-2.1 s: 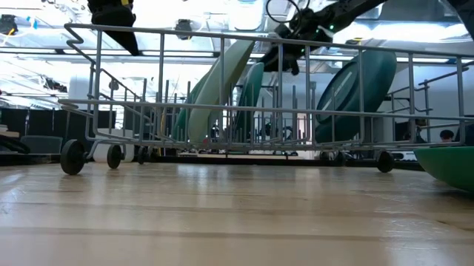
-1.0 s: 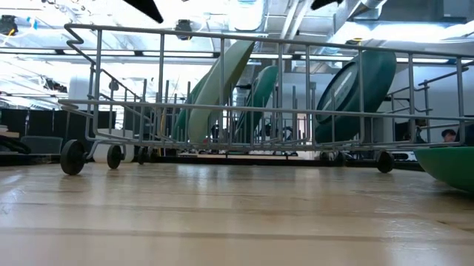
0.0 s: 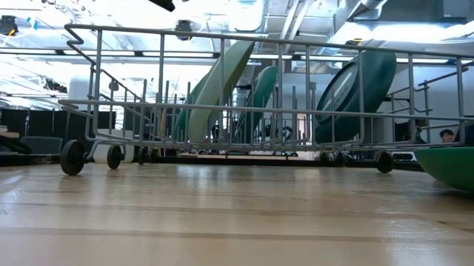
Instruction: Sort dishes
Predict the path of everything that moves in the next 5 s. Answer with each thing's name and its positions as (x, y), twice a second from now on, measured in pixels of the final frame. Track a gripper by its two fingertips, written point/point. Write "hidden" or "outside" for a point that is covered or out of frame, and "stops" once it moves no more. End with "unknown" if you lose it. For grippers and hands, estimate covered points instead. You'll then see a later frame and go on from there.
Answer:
green plate: (455, 167) (455, 167) (455, 167) (455, 167) (455, 167) (455, 167) (455, 167) (453, 167) (439, 151) (433, 89) hidden
robot's left gripper: (170, 10)/(168, 3) (155, 13)/(143, 5) outside outside outside outside outside outside outside outside outside
robot's right gripper: outside/(363, 7) outside outside outside (454, 116)/(457, 135) (433, 125)/(447, 144) (463, 197)/(471, 201) outside outside outside outside

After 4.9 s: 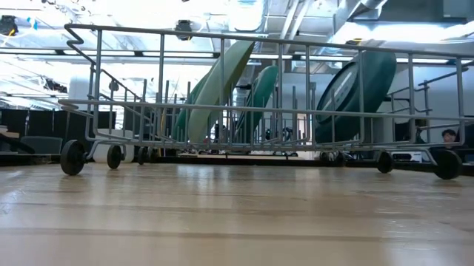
green plate: hidden hidden hidden hidden hidden hidden hidden hidden hidden (321, 3) (345, 9)

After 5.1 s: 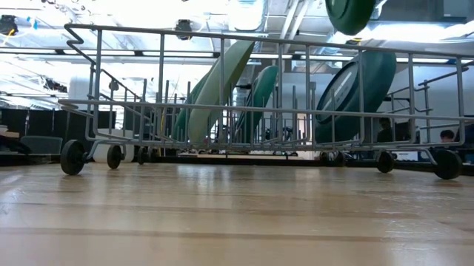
green plate: (350, 10) (340, 16) (328, 17) (307, 10) (287, 7) (285, 8) (286, 9) (279, 7) (264, 4) (256, 2) hidden

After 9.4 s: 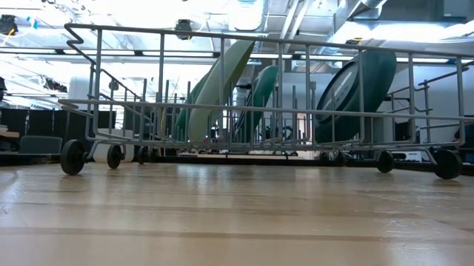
robot's right gripper: outside outside outside outside outside outside/(355, 5) outside outside outside outside outside

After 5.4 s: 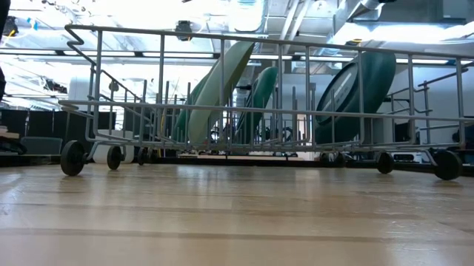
green plate: hidden (283, 1) hidden hidden hidden hidden hidden hidden hidden (272, 12) (273, 12)
robot's left gripper: outside outside outside outside outside outside outside (238, 3)/(236, 4) (233, 8)/(231, 10) stops
robot's right gripper: outside/(332, 7) outside outside outside outside outside outside outside outside outside outside

